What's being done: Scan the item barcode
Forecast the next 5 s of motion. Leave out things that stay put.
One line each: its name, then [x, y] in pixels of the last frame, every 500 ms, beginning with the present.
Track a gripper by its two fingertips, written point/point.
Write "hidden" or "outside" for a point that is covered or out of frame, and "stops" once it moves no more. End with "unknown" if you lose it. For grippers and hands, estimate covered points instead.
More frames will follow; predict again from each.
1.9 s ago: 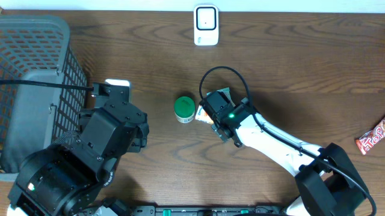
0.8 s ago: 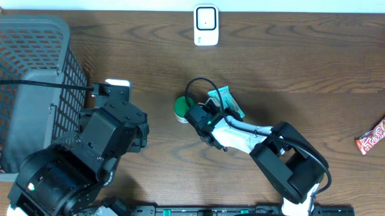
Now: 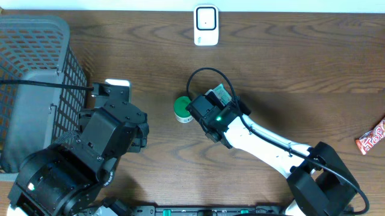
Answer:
light teal packet: [226, 100] [225, 100] [223, 104] [221, 107] [223, 107] [225, 109] [229, 114] [232, 117] [230, 110] [224, 77] [219, 40]
robot's right gripper: [222, 122]/[242, 104] [218, 123]/[238, 104] [224, 116]/[246, 100] [219, 111]/[239, 95] [227, 105]/[232, 101] [222, 111]/[227, 110] [231, 115]/[233, 118] [231, 119]/[230, 117] [229, 113]/[228, 110] [227, 78]/[229, 76] [220, 39]/[223, 37]

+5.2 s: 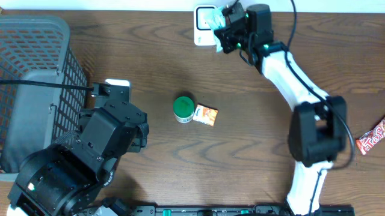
light teal packet: [217, 27] [217, 27] [217, 26] [224, 30] [259, 51] [294, 73] [322, 90] hidden [368, 119] stops
robot's right gripper: [216, 29]/[219, 28] [210, 19]/[213, 18] [214, 26]/[218, 26] [211, 31]/[214, 30] [222, 46]/[226, 46] [284, 58]/[288, 58] [336, 104]/[340, 104] [358, 116]/[374, 124] [356, 64]/[362, 67] [242, 68]/[270, 67] [200, 100]/[227, 106]

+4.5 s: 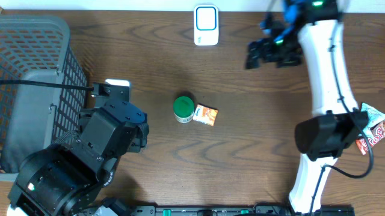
small orange box: [205, 115] [205, 115] [206, 115] [206, 116] [207, 117] [207, 121] [213, 123] [220, 124] [227, 124] [222, 77] hidden
white jar with green lid: [184, 110] [182, 110] [181, 111] [179, 111] stops
robot's right gripper: [242, 68]/[270, 67] [200, 100]/[227, 106] [199, 108]/[224, 117] [195, 109]/[220, 119] [202, 109]/[220, 117] [203, 114]/[218, 119] [209, 122]/[225, 126] [223, 124]/[237, 129] [219, 119]/[231, 123] [214, 83]/[225, 85] [216, 22]/[227, 21]

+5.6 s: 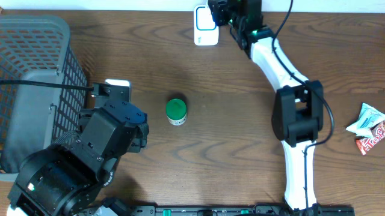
small orange box: hidden hidden hidden [338, 73] [338, 90] [340, 101] hidden [341, 100] stops
robot's right gripper: [209, 0]/outside [202, 2]/outside [212, 18]/[224, 15] [308, 52]/[321, 53] [346, 85]/[357, 93] [340, 70]/[367, 87] [260, 59]/[286, 71] [184, 74]/[212, 73] [163, 102]/[188, 92] [167, 113]/[193, 103] [169, 117]/[194, 111]

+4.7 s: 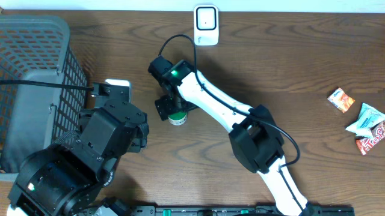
white jar with green lid: [176, 112] [180, 111] [186, 115] [212, 112] [223, 104] [222, 77] [216, 40] [212, 17] hidden hidden hidden
robot's right gripper: [167, 116]/[193, 107] [171, 116]/[191, 112] [177, 119]/[194, 115] [203, 116]/[219, 114] [218, 108]/[234, 109] [211, 75]/[226, 74] [205, 23]/[221, 17] [201, 7]/[217, 0] [198, 9]/[215, 4] [200, 16]/[216, 10] [225, 28]/[243, 23]

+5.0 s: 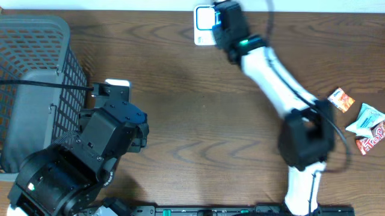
small orange box: [341, 100] [341, 100] [341, 100] [349, 102] [360, 103] [362, 103] [362, 103] hidden [362, 103] stops
white jar with green lid: hidden [301, 64] [297, 83] [319, 91] [340, 94] [339, 91] stops
robot's right gripper: [225, 28]/[243, 23] [293, 64]/[312, 69] [289, 82]/[305, 88] [310, 87]/[327, 94] [327, 87]/[352, 102] [338, 56]/[366, 73] [327, 37]/[364, 51] [328, 93]/[372, 105] [340, 110]/outside [349, 122]/outside [308, 117]/[361, 107]

